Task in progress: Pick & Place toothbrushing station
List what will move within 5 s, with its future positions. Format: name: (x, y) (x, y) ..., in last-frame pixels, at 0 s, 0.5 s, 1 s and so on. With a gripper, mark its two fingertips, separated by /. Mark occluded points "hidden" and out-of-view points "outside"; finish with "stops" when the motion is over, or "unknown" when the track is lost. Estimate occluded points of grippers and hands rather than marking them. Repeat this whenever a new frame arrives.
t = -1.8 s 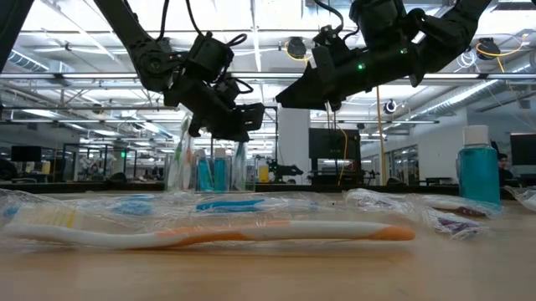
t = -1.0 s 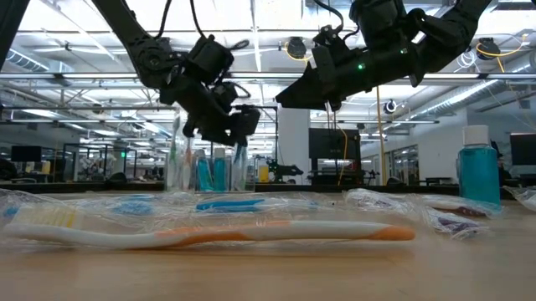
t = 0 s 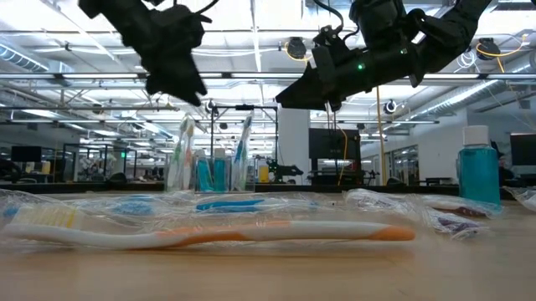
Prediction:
wrapped blue toothbrush: (142, 201) (142, 201) (142, 201) (142, 201) (144, 162) (157, 100) (176, 91) (183, 120) (184, 147) (185, 155) (185, 155)
robot's left gripper: (201, 105)/(206, 94) (178, 110)/(182, 96) (158, 182)/(166, 177) (163, 211)/(170, 211) (178, 181)/(178, 181) (196, 57)/(197, 57) (191, 62)/(192, 62) (194, 98)/(195, 98) (199, 122)/(200, 122) (198, 137)/(200, 137) (193, 138)/(205, 137)

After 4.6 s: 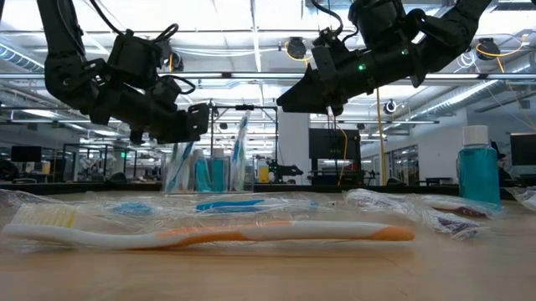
blue mouthwash bottle: (478, 169) (478, 169) (478, 169) (478, 169) (478, 169) (478, 169) (478, 169) (478, 169) (477, 169) (433, 158) (332, 142)
wrapped purple toothbrush: (419, 210) (419, 210) (419, 210) (419, 210) (419, 210) (419, 210) (419, 210) (419, 210) (419, 210) (412, 210) (401, 210)
robot's left gripper: (196, 138)/(201, 137) (193, 137)/(206, 136) (194, 104)/(209, 101) (212, 56)/(218, 43) (211, 60)/(217, 48) (211, 67)/(217, 55) (210, 72)/(217, 61) (210, 73)/(216, 62) (210, 74)/(216, 63) (210, 74)/(216, 63) (225, 75)/(223, 64)
robot's right gripper: (278, 103)/(284, 109) (278, 103)/(284, 109) (278, 103)/(284, 109) (277, 96)/(282, 103) (327, 65)/(328, 75) (442, 78)/(442, 93) (471, 115)/(476, 121) (473, 129)/(479, 134) (479, 149)/(483, 151) (442, 142)/(444, 146) (326, 108)/(324, 112)

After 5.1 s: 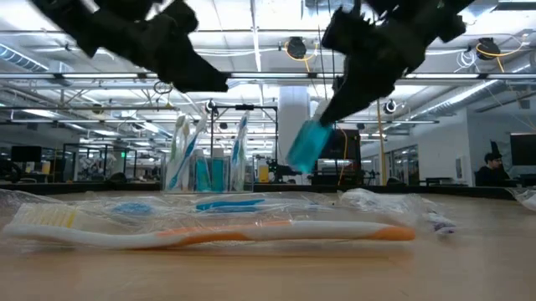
blue mouthwash bottle: (311, 139) (294, 142) (285, 135) (272, 120) (272, 121) (273, 121) (271, 108) (247, 108) (221, 115) (213, 113) (204, 121)
robot's left gripper: (228, 88)/(226, 80) (263, 114)/(259, 103) (284, 124)/(281, 111) (286, 120)/(283, 107) (283, 120)/(282, 114) (284, 119)/(282, 114) (283, 114)/(282, 109) (244, 98)/(250, 96) (221, 126)/(230, 126) (214, 107)/(223, 106) (208, 116)/(216, 113)
robot's right gripper: (322, 123)/(320, 125) (305, 128)/(303, 130) (297, 120)/(295, 121) (285, 106)/(284, 108) (285, 106)/(284, 108) (284, 104)/(282, 107) (290, 59)/(292, 64) (310, 66)/(313, 73) stops

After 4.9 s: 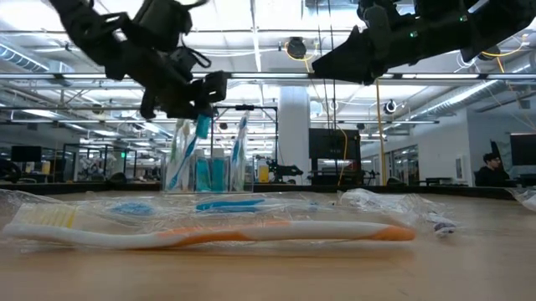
blue mouthwash bottle: (204, 118) (205, 135) (205, 149) (206, 161) (207, 171) stops
wrapped blue toothbrush: (216, 207) (216, 207) (216, 207) (216, 207) (216, 207) (216, 207) (216, 207) (216, 207) (216, 207) (216, 207) (224, 143)
robot's left gripper: (205, 116)/(214, 114) (205, 134)/(214, 132) (210, 145)/(219, 144) (213, 143)/(222, 143) (211, 122)/(229, 121) (235, 65)/(238, 48) (218, 80)/(209, 56) (205, 83)/(192, 60) (172, 80)/(153, 59) (174, 83)/(155, 64) (174, 83)/(155, 64)
robot's right gripper: (312, 67)/(315, 74) (312, 64)/(314, 71) (311, 63)/(314, 70) (311, 63)/(314, 70) (311, 63)/(314, 70) (312, 64)/(314, 71) (306, 70)/(308, 79) (259, 59)/(259, 70) (224, 131)/(221, 142) (223, 212)/(218, 213) (221, 206)/(220, 205)

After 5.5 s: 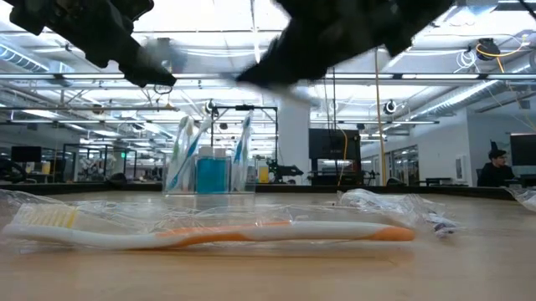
wrapped blue toothbrush: (233, 79) (283, 8) (278, 18) (262, 19) (254, 8) (254, 8) (246, 26) (245, 48) (250, 60) (265, 69) (262, 71)
robot's left gripper: (176, 82)/(156, 65) (204, 29)/(192, 7) (238, 32)/(235, 15) (239, 1)/outside outside outside outside (239, 27)/(239, 26) (248, 40)/(248, 39) (268, 42)/(268, 42) (265, 46)/(265, 45)
robot's right gripper: (237, 75)/(237, 75) (299, 1)/(298, 2) (263, 14)/(263, 16) (259, 20)/(259, 22) outside outside (238, 17)/(238, 23) (240, 49)/(243, 64) (243, 38)/(243, 54) (244, 49)/(245, 65) (245, 56)/(245, 65)

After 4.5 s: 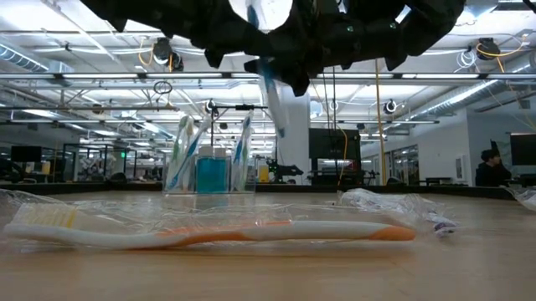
wrapped blue toothbrush: (265, 69) (262, 71) (263, 73) (262, 73) (260, 72) (248, 82) (238, 101) (241, 120) (244, 138) (248, 147) (251, 154)
robot's left gripper: (268, 42)/(268, 42) (265, 46)/(265, 45) (265, 47)/(265, 45) (261, 59)/(261, 51) (230, 79)/(229, 70) (179, 36)/(180, 29) (169, 45)/(171, 40) (168, 46)/(170, 42) (168, 46)/(170, 41) (168, 47)/(170, 41) (167, 68)/(166, 59)
robot's right gripper: (244, 49)/(245, 65) (245, 56)/(245, 65) (246, 62)/(246, 64) (246, 65)/(246, 67) (246, 63)/(246, 66) (254, 55)/(255, 56) (235, 106)/(235, 107) (236, 135)/(237, 135) (235, 132)/(242, 137) (260, 99)/(269, 105) (282, 83)/(288, 93)

